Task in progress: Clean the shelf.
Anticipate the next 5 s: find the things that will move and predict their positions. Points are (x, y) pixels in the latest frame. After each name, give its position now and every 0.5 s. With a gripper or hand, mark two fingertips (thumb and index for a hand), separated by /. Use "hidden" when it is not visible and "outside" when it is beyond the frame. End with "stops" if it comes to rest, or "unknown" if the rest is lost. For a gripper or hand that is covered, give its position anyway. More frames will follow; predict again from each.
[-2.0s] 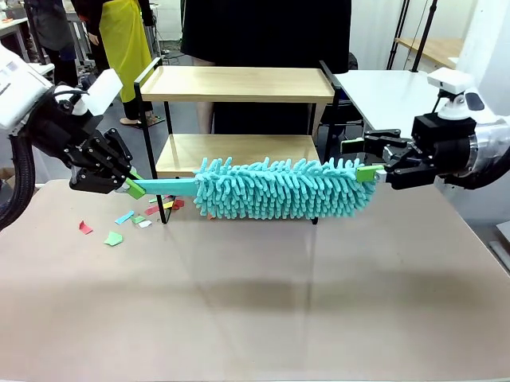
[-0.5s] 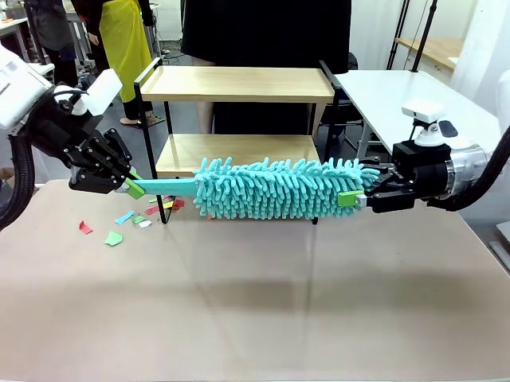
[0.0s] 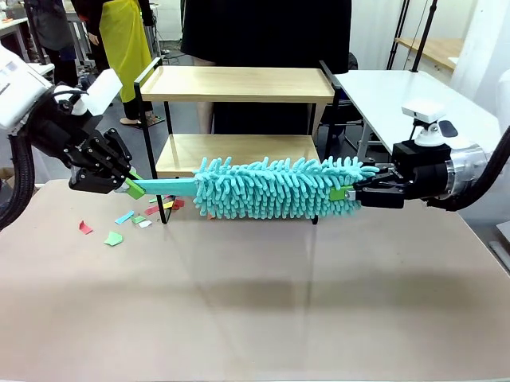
turquoise microfiber duster: (257, 188) (257, 188) (257, 190) (257, 191) (257, 192) (257, 191) (271, 122) (350, 66) (443, 18) (458, 44) (441, 110)
robot's left gripper: (143, 195)/(145, 190) (143, 195)/(145, 190) (135, 201)/(145, 182) (114, 176)/(127, 150) (22, 165)/(45, 130) outside/(16, 146) stops
robot's right gripper: (324, 189)/(324, 190) (322, 188)/(324, 192) (322, 189)/(324, 193) (322, 189)/(324, 193) (322, 189)/(325, 193) (322, 190)/(325, 193) (346, 133)/(349, 137) (426, 10)/(427, 12) (497, 1)/(493, 0) (500, 61)/(495, 60) (468, 125)/(462, 124)

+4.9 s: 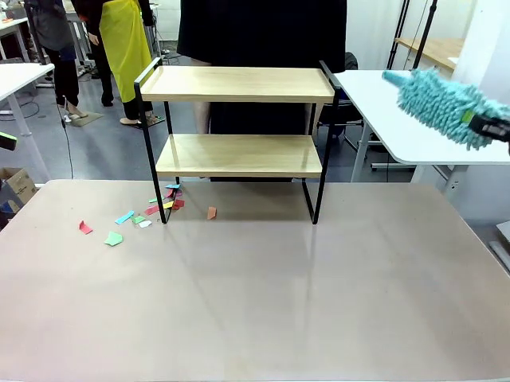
turquoise microfiber duster: (442, 107) (437, 120) (438, 121) (439, 121) (440, 122) (439, 121) (439, 117) (438, 115) (439, 114) (402, 133) (363, 153)
human hand on the right: outside outside outside outside (401, 93)/(387, 111) (401, 92)/(388, 110) (402, 90)/(389, 108) (401, 89)/(387, 107) (401, 87)/(387, 106) (373, 110)/(363, 122) (335, 129)/(329, 135)
robot's right gripper: (471, 116)/(466, 115) (460, 132)/(455, 131) (465, 132)/(460, 130) (465, 132)/(459, 130) (465, 132)/(459, 130) (470, 134)/(455, 130) (476, 126)/(456, 122) outside outside outside outside

